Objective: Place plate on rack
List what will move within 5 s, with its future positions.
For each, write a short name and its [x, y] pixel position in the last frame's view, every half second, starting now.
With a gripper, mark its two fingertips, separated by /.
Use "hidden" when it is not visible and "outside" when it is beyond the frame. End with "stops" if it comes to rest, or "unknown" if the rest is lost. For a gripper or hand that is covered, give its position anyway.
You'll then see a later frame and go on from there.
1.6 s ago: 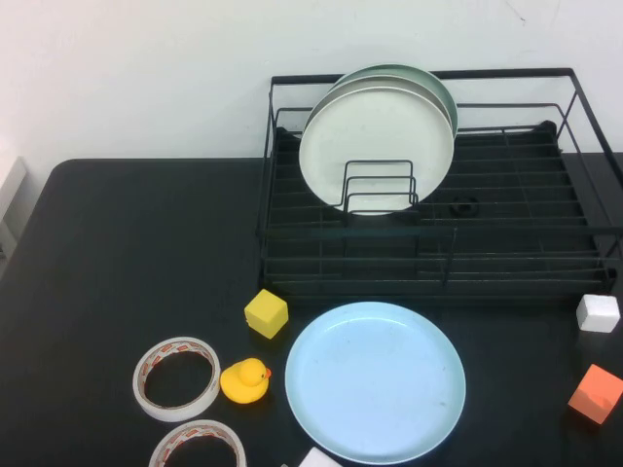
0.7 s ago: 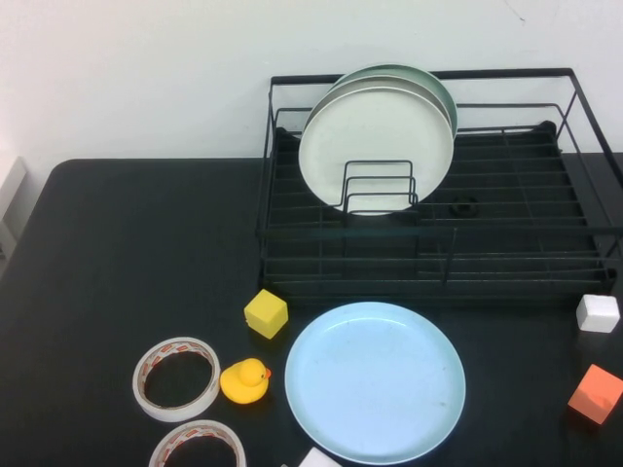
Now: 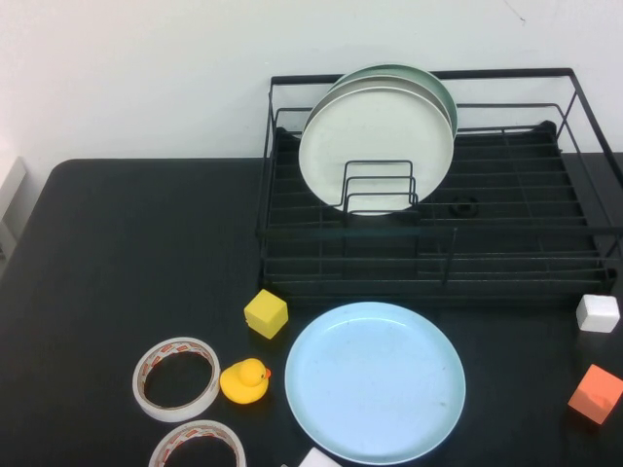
robot's left gripper: outside outside outside [94, 297]/[94, 298] [217, 305]/[217, 305] [343, 385]/[356, 419] [389, 441]/outside [394, 442]/outside [384, 432]/outside [394, 451]/[398, 458] [420, 422]/[420, 423]

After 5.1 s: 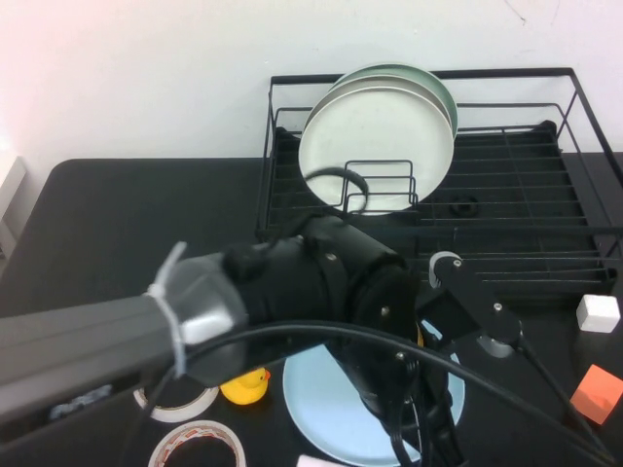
light blue plate: [374, 385] [374, 385] [373, 384] [371, 379] [367, 381] [370, 381] [391, 373] [429, 354] [455, 325] [458, 278] [459, 256]
robot's left gripper: [422, 422]/[422, 422] [417, 450]/[418, 452] [376, 452]/outside [380, 452]/outside [409, 461]/[411, 464] [413, 465]/outside [423, 445]/[424, 446] [455, 444]/[455, 445] [497, 446]/[497, 447] [503, 379]/[504, 380] [517, 364]/[517, 365]
robot's right gripper: outside outside outside outside outside outside outside outside outside [615, 226]/outside [530, 202]/[563, 216]

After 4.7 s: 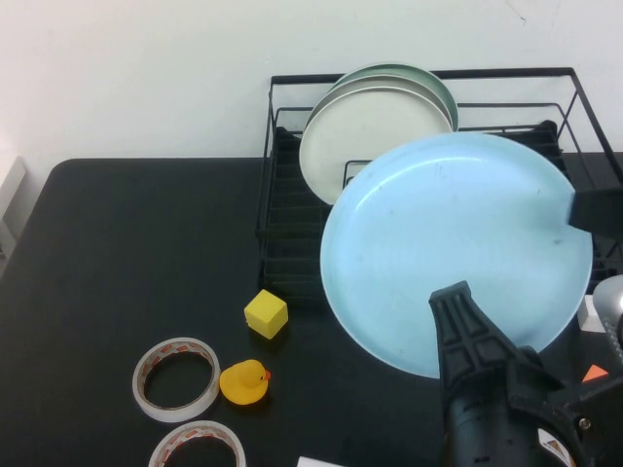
light blue plate: [457, 257] [461, 256] [466, 255] [478, 214] [493, 146] [483, 87] [439, 68] [405, 73] [397, 103] [390, 109] [388, 111]
robot's left gripper: [507, 364]/[507, 365] [525, 365]/[526, 366] [524, 361]/[529, 368] [485, 264]/[544, 308] [441, 256]/[442, 257] [242, 309]/[242, 309] [70, 300]/[70, 300] [37, 352]/[37, 352] stops
robot's right gripper: [570, 208]/[605, 221] [518, 204]/[545, 216] [526, 203]/[531, 205] [533, 146]/[540, 145] [555, 72]/[562, 66] outside [459, 15]/[461, 3] [415, 26]/[416, 16] [412, 51]/[413, 42] [402, 57]/[403, 47] [399, 64]/[399, 54]

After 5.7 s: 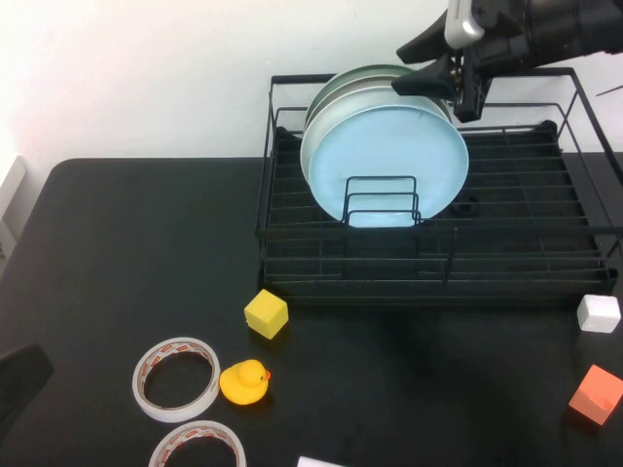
robot's left gripper: [47, 358]/[47, 358] [49, 357]/[49, 357] [51, 358]/[51, 358] [51, 358]/[51, 358] [51, 358]/[51, 358] [51, 358]/[51, 358] [51, 358]/[51, 358] [51, 358]/[51, 358] [51, 358]/[51, 358] [51, 358]/[51, 358] [117, 373]/[118, 373]
robot's right gripper: [394, 86]/[399, 59] outside outside outside outside outside outside outside stops

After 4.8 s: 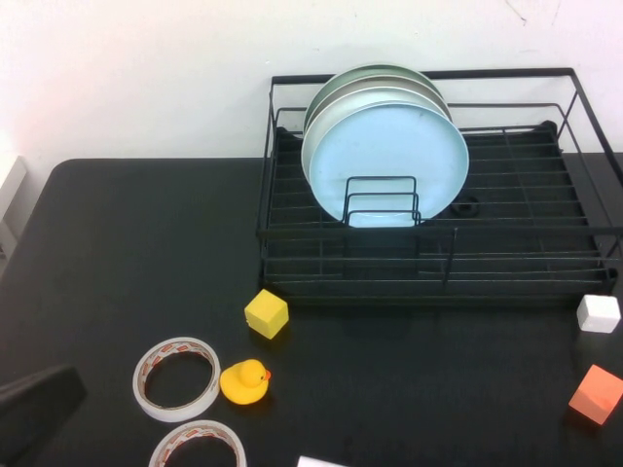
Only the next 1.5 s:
robot's left gripper: [81, 379]/[81, 379] [123, 341]/[123, 341] outside outside

